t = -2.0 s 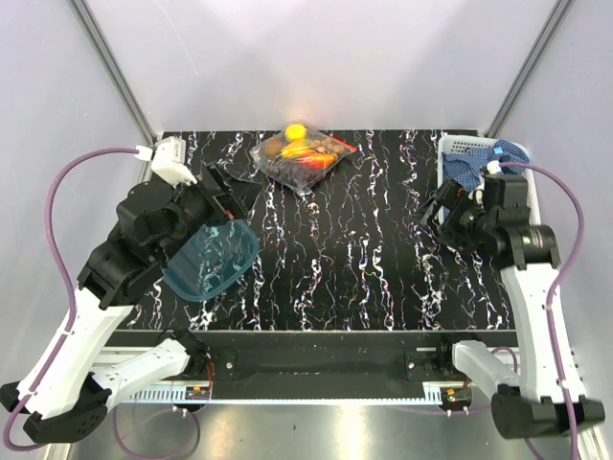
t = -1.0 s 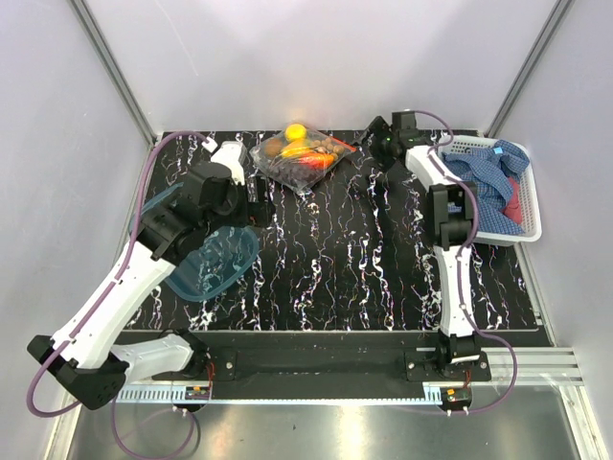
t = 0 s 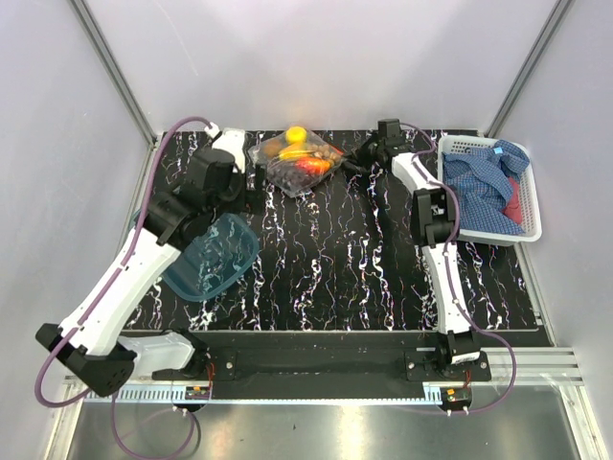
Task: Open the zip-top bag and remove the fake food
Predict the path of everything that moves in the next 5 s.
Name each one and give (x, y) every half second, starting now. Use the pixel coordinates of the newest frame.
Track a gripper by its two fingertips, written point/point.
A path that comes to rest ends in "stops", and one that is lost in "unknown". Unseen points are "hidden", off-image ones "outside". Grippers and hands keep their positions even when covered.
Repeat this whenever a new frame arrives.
clear zip-top bag with orange zipper: (298, 161) (313, 187) (316, 207) (312, 207) (311, 207) (316, 211) (324, 216) (332, 221) (328, 224) (317, 228) (312, 233)
bunch of small tan fake fruit: (324, 152) (325, 188) (330, 223) (326, 221) (325, 219) hidden hidden hidden hidden hidden (303, 251)
green and orange fake mango: (295, 152) (306, 178) (318, 205) (316, 203) (315, 201) (319, 202) hidden hidden hidden hidden hidden
yellow fake lemon: (296, 136) (330, 170) (337, 190) (338, 193) (339, 193) (343, 194) (351, 197) (353, 202) (349, 204) (339, 204) hidden
red-orange fake mango: (312, 166) (307, 195) hidden (307, 224) (307, 224) hidden hidden hidden hidden (298, 256) (295, 257)
brown fake kiwi: (272, 149) (301, 167) hidden (310, 183) (310, 183) hidden hidden hidden hidden hidden hidden
dark purple fake grapes: (289, 176) (290, 194) hidden (284, 215) (284, 215) (286, 216) hidden hidden hidden hidden hidden
robot's left gripper: (225, 189)/(263, 195) (253, 198)/(288, 203) (291, 216)/(322, 234) (328, 223)/(349, 249) (329, 231)/(343, 254) (336, 234)/(336, 234) (328, 215)/(328, 215) (327, 227)/(327, 227) (323, 233)/(323, 233) (304, 224)/(328, 242) (326, 206)/(350, 225)
robot's right gripper: (343, 158)/(343, 158) (340, 199)/(340, 199) (339, 225)/(357, 241) (393, 217)/(414, 239) (396, 222)/(418, 244) (395, 224)/(418, 247) (388, 205)/(408, 229) (376, 186)/(391, 206) (367, 192)/(374, 203) (361, 195)/(361, 195) (347, 197)/(347, 197)

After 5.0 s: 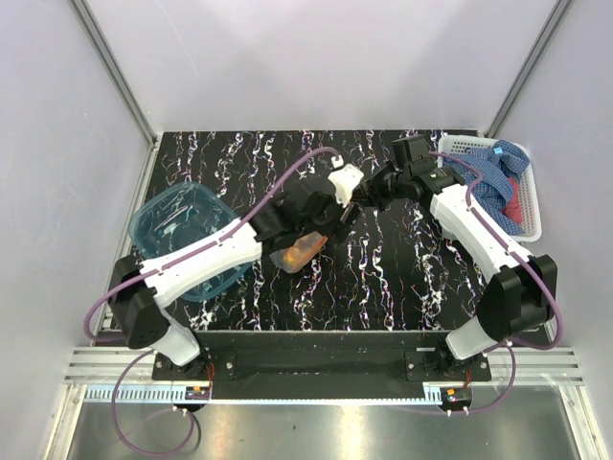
clear zip-top bag with orange zipper: (312, 233) (310, 230) (305, 229) (310, 237) (310, 241) (309, 245) (309, 245) (309, 245) (309, 247) (313, 242) (318, 236)
bunch of small tan fake fruit: (303, 251) (295, 247) (289, 244) (291, 253) (293, 257) (292, 256) (292, 256) (292, 256) (292, 259) (298, 259) (304, 259)
green and orange fake mango: hidden (323, 231) (327, 235) (332, 247) (334, 251) (332, 253) (332, 254) (333, 254) (332, 256) (336, 250) (340, 244)
red-orange fake mango: (295, 257) (287, 253) (293, 254) (300, 264) (301, 269) (300, 270) (300, 270) (301, 270) (300, 272) (306, 271) (313, 269)
robot's left gripper: (326, 206)/(350, 225) (326, 210)/(326, 210) (317, 207)/(317, 207) (323, 218)/(323, 218) (318, 212)/(329, 220) (334, 194)/(345, 201) (341, 193)/(347, 198) (346, 197)/(346, 198) (340, 202)/(340, 202) (331, 208)/(332, 208) (313, 226)/(313, 226)
robot's right gripper: (347, 197)/(347, 197) (345, 183)/(361, 204) (350, 200)/(364, 200) (346, 206)/(351, 194) (344, 201)/(344, 201) (343, 205)/(343, 205) (343, 205)/(343, 205) (343, 204)/(343, 204) (342, 206)/(342, 206) (341, 205)/(341, 205) (346, 194)/(346, 194)

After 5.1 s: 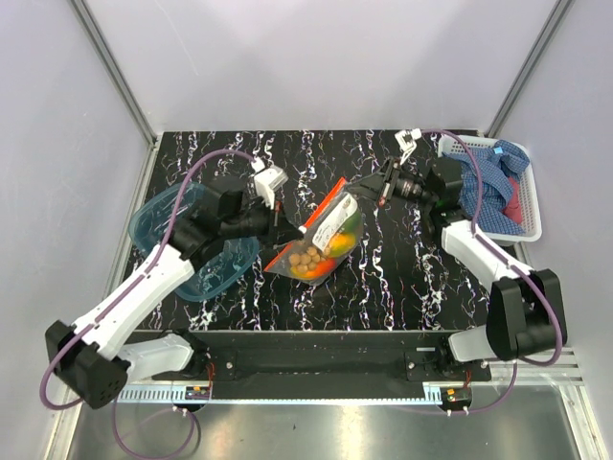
bunch of small tan fake fruit: (306, 259) (306, 257) (305, 257) (304, 259) (304, 258) (307, 258) (315, 259) (321, 258) (321, 253) (316, 251) (312, 253)
yellow fake lemon: hidden hidden hidden hidden hidden hidden (332, 203) (336, 204) (334, 208) (335, 211) (342, 215)
robot's left gripper: (302, 235)/(302, 235) (278, 269)/(278, 269) (272, 243)/(291, 252) (281, 211)/(296, 214) (291, 218)/(303, 221) (313, 226)/(313, 226) (321, 225)/(321, 225) (330, 228)/(330, 228) (309, 225)/(309, 225) (292, 214)/(307, 216) (327, 209)/(332, 210)
robot's right gripper: (347, 186)/(347, 186) (342, 182)/(342, 182) (342, 180)/(342, 180) (338, 183)/(338, 183) (338, 182)/(338, 182) (335, 179)/(336, 179) (340, 193)/(361, 210) (331, 218)/(352, 229) (341, 223)/(341, 223) stops

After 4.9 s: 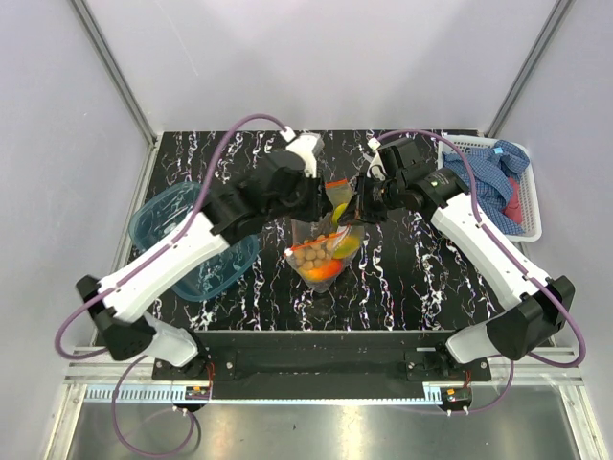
bunch of small tan fake fruit: (312, 253) (312, 254) (310, 253) (315, 248) (314, 241) (280, 197) (251, 201) (223, 238) (216, 243) (216, 243) hidden
robot's left gripper: (325, 205)/(331, 206) (318, 214)/(329, 216) (310, 230)/(331, 236) (324, 235)/(326, 235) (323, 217)/(324, 217) (302, 160)/(303, 160) (209, 190)/(211, 189) (209, 230)/(213, 227) (215, 228)/(241, 214) (311, 189)/(322, 191) (335, 217)/(337, 218)

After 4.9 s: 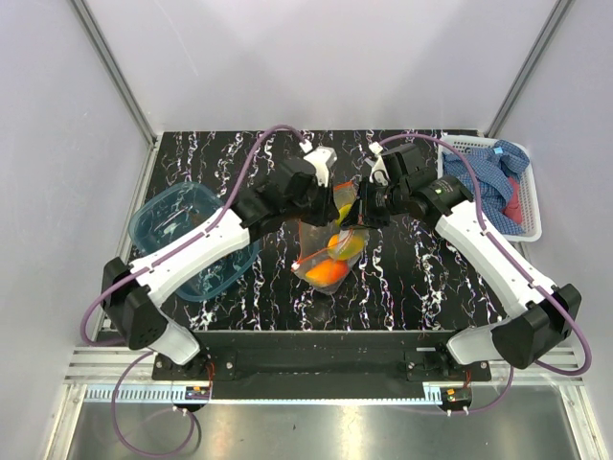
clear zip-top bag with orange zipper: (330, 238) (332, 242) (338, 246) stops
bunch of small tan fake fruit: hidden (207, 229) (198, 230) (200, 230) (198, 230) (193, 230) hidden (196, 230) (200, 231) hidden (203, 232)
green and orange fake mango: (346, 245) (350, 251) (361, 256) (364, 257) (350, 230) (346, 213) hidden (225, 245) (235, 254) (240, 256) (242, 258)
yellow fake lemon: (348, 216) (351, 218) (355, 226) hidden (347, 245) (350, 241) (358, 247) stops
robot's left gripper: (335, 213)/(338, 214) (332, 241)/(343, 244) (336, 252)/(360, 258) (351, 258)/(360, 260) (340, 231)/(353, 237) (321, 208)/(335, 216) (236, 188)/(254, 191) (213, 237)/(228, 234) (222, 251)/(245, 247) (251, 225)/(281, 221) (337, 217)/(346, 220)
robot's right gripper: (342, 226)/(342, 226) (345, 229)/(345, 229) (352, 239)/(352, 239) (355, 241)/(355, 241) stops

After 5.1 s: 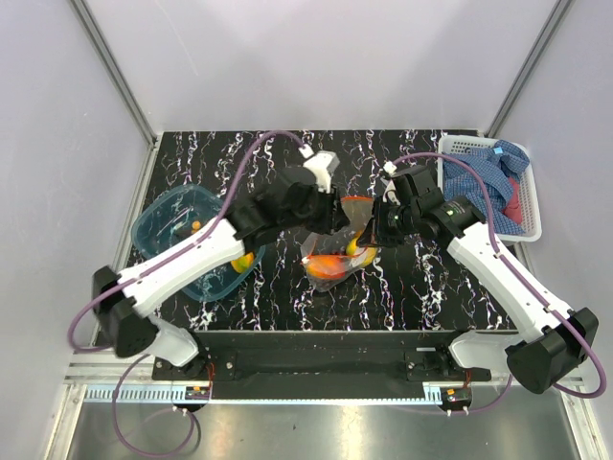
yellow fake lemon: (360, 250) (363, 257) (370, 260) (369, 257) (366, 251) (366, 251) (368, 257) (365, 255) (356, 243) (343, 220) (262, 184)
robot's left gripper: (340, 219)/(349, 222) (350, 247)/(357, 249) (346, 257)/(369, 264) (354, 253)/(372, 258) (353, 245)/(354, 245) (353, 235)/(361, 238) (354, 251)/(376, 255) (357, 251)/(371, 254) (345, 235)/(360, 241) (344, 217)/(358, 227) (225, 194)/(245, 192)
robot's right gripper: (359, 243)/(359, 243) (362, 243)/(362, 243) (367, 251)/(367, 251) (369, 253)/(369, 253) (369, 253)/(369, 253) (367, 253)/(367, 253) (370, 260)/(370, 260) (373, 262)/(373, 262) (370, 262)/(370, 262) (369, 258)/(369, 258) (366, 255)/(366, 255)

